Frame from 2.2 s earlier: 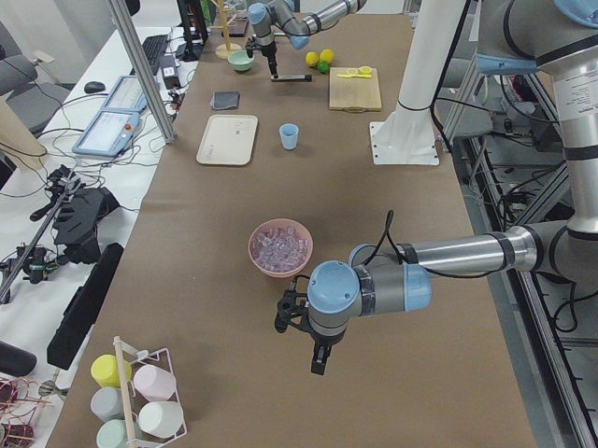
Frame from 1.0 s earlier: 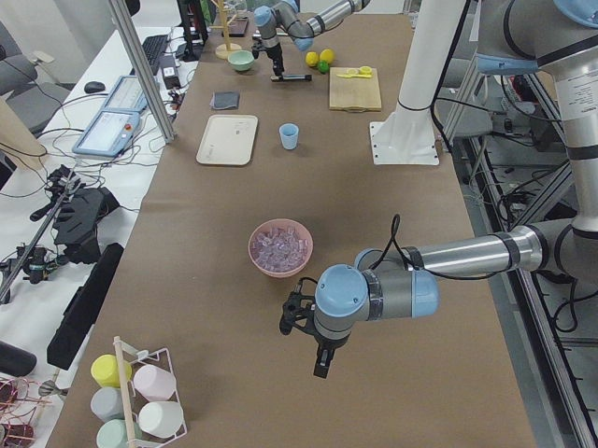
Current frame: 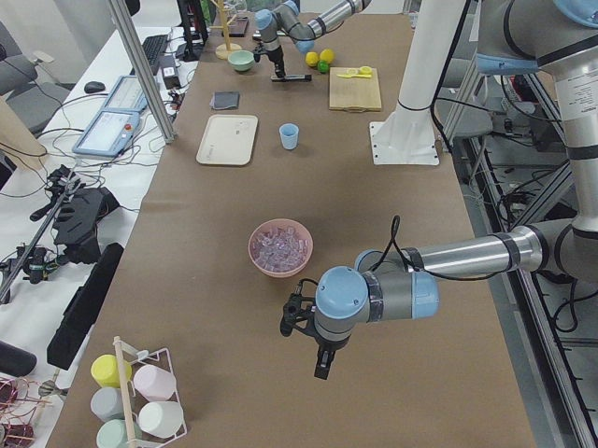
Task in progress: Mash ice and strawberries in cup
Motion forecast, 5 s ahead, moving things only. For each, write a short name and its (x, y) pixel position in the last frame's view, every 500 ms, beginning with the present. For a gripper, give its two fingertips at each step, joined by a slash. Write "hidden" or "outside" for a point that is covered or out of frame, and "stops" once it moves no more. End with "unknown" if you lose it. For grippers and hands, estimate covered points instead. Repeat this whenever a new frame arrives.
steel muddler with black tip: (292, 77) (287, 77) (282, 76) (279, 76) (281, 80) (283, 85) (284, 92) (284, 99) (283, 106) (281, 112) (281, 105)
robot's left gripper: (322, 368)/(332, 332) (322, 368)/(331, 332) (322, 368)/(331, 332) (323, 369)/(332, 333) (325, 371)/(333, 334) (331, 379)/(338, 342) (337, 388)/(343, 350) (340, 392)/(345, 354) stops
robot's right gripper: (285, 84)/(286, 79) (286, 83)/(286, 80) (279, 85)/(279, 82) (273, 79)/(272, 76) (275, 75)/(272, 73) (281, 85)/(277, 83) (283, 90)/(279, 88) (283, 91)/(278, 90) (279, 99)/(274, 98) (280, 109)/(275, 108) (280, 107)/(275, 105)

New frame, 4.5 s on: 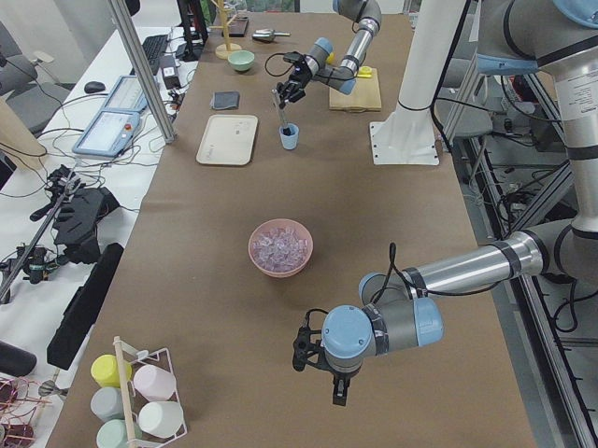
steel muddler with black tip: (281, 113) (281, 106) (280, 101) (281, 100) (281, 99) (282, 95) (285, 79) (289, 63) (292, 58) (296, 66) (298, 73)
robot's left gripper: (340, 392)/(345, 354) (340, 392)/(345, 354) (340, 392)/(345, 354) (340, 391)/(345, 353) (339, 391)/(345, 353) (337, 389)/(342, 351) (325, 363)/(323, 325) (314, 320)/(308, 286) (307, 306)/(302, 273) stops
robot's right gripper: (280, 109)/(275, 107) (280, 108)/(275, 106) (279, 96)/(274, 95) (279, 111)/(274, 109) (277, 107)/(272, 106) (279, 90)/(276, 88) (283, 77)/(281, 75) (281, 59)/(280, 57) (289, 59)/(288, 56) (296, 66)/(296, 62) (292, 79)/(292, 75)

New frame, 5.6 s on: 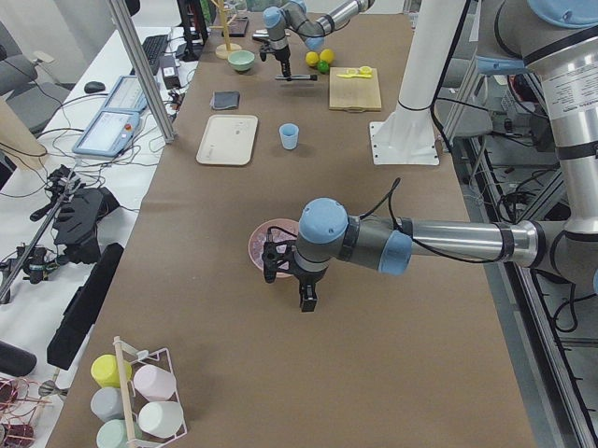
robot's left gripper: (303, 305)/(301, 272) (305, 307)/(303, 274) (306, 308)/(304, 275) (306, 308)/(304, 275) (307, 309)/(305, 276) (311, 317)/(308, 284) stops
robot's right gripper: (291, 83)/(291, 79) (289, 84)/(289, 81) (289, 86)/(289, 80) (286, 87)/(286, 76) (276, 73)/(277, 62) (276, 35)/(276, 25) (292, 2)/outside (306, 1)/outside stops

